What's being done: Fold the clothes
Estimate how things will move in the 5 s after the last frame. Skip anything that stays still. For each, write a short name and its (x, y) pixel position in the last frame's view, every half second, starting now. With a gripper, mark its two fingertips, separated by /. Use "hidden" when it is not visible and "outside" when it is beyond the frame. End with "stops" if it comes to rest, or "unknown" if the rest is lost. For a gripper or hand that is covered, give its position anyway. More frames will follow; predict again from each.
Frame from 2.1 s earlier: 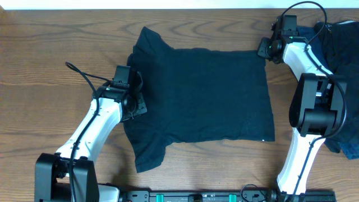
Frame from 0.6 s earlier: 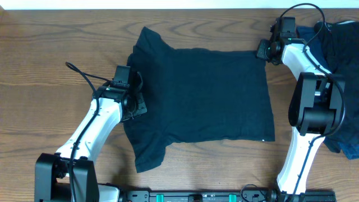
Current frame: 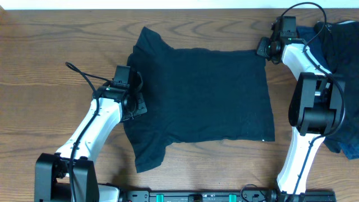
robot's left gripper: (135, 111)/(136, 111) (135, 111)/(136, 111) (135, 111)/(136, 111) (135, 111)/(136, 111) (124, 100)/(127, 99) (126, 104)/(130, 102) (126, 101)/(131, 99) (126, 101)/(132, 99) stops
robot's right gripper: (263, 50)/(263, 50) (264, 47)/(264, 47) (267, 42)/(267, 42) (266, 41)/(276, 45) (277, 50)/(293, 57) (259, 102)/(272, 106) (266, 126)/(278, 132) (281, 139)/(290, 146) (274, 133)/(280, 139) (270, 135)/(276, 140) (272, 134)/(274, 135)

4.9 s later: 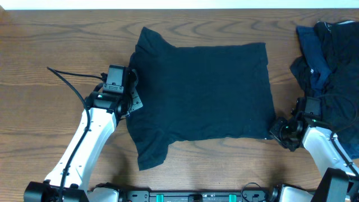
robot's left gripper: (125, 104)/(131, 101) (119, 117)/(134, 111) (122, 142)/(135, 136) (131, 160)/(144, 155) (135, 163)/(152, 156) (137, 162)/(155, 154) (146, 159)/(146, 159) (142, 162)/(142, 162) (138, 156)/(138, 156) (135, 123)/(136, 123) (139, 109)/(139, 109)
robot's right gripper: (270, 132)/(275, 137) (273, 135)/(273, 135) (273, 134)/(273, 134) (273, 134)/(273, 134) (273, 134)/(273, 134) (272, 134)/(272, 134) (272, 135)/(272, 135) (280, 133)/(280, 133) (282, 133)/(282, 133) (279, 121)/(279, 121) (275, 111)/(275, 111)

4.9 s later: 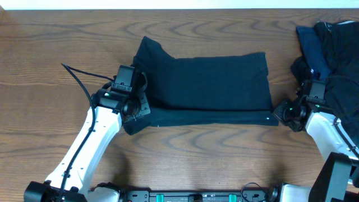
robot's left gripper: (138, 109)/(139, 109) (137, 109)/(138, 109) (133, 107)/(134, 107) (131, 106)/(132, 106) (131, 105)/(132, 105) (127, 103)/(138, 100) (127, 94)/(136, 91) (130, 105)/(131, 105) (134, 109)/(134, 109) (136, 114)/(136, 113) (136, 113)/(136, 113)
robot's right gripper: (277, 112)/(277, 112) (274, 107)/(274, 107) (275, 105)/(275, 105) (270, 97)/(270, 97) (272, 96)/(272, 96) (270, 96)/(270, 97) (264, 78)/(274, 82) (225, 91)/(225, 91) (217, 109)/(217, 109) (220, 110)/(220, 110) (220, 100)/(222, 100)

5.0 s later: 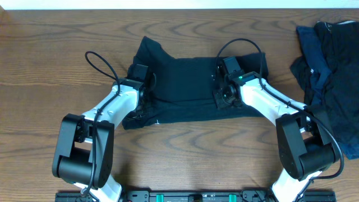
robot's left gripper: (136, 113)/(136, 113) (136, 113)/(136, 113) (136, 112)/(136, 112) (134, 104)/(135, 104) (134, 103)/(135, 103) (134, 103)/(135, 103) (134, 103)/(135, 103) (134, 103)/(135, 103) (124, 102)/(125, 102) (93, 100)/(95, 98) (93, 104)/(99, 95)
robot's right gripper: (220, 101)/(222, 101) (221, 94)/(225, 94) (236, 110)/(236, 110) (239, 110)/(239, 110) (237, 108)/(237, 108) (239, 101)/(239, 101) (238, 93)/(238, 93) (236, 82)/(239, 82) (194, 82)/(196, 80) (152, 101)/(155, 94) (148, 112)/(152, 104)

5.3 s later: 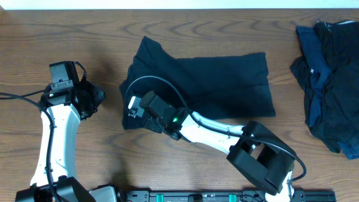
robot's right gripper: (145, 117)/(148, 110) (145, 116)/(148, 111) (146, 116)/(149, 110) (147, 115)/(148, 112) (148, 113)/(148, 113) (147, 102)/(147, 102) (160, 90)/(160, 90) (165, 105)/(168, 100) (169, 114)/(172, 107) (173, 112)/(175, 104) (175, 104)/(178, 95)

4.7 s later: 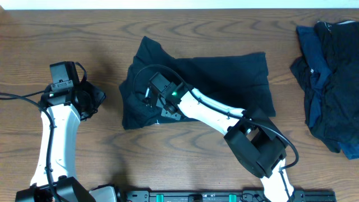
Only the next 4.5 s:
robot's left gripper: (93, 106)/(100, 97) (93, 106)/(100, 97) (93, 106)/(100, 97) (109, 85)/(118, 79) (117, 58)/(126, 53) (134, 40)/(145, 37) (135, 51)/(146, 49) (138, 52)/(144, 51) stops
robot's right gripper: (171, 109)/(174, 100) (174, 102)/(177, 94) (175, 96)/(179, 88) (200, 68)/(208, 63) (262, 56)/(273, 57) (267, 51)/(277, 53) (253, 60)/(263, 61) stops

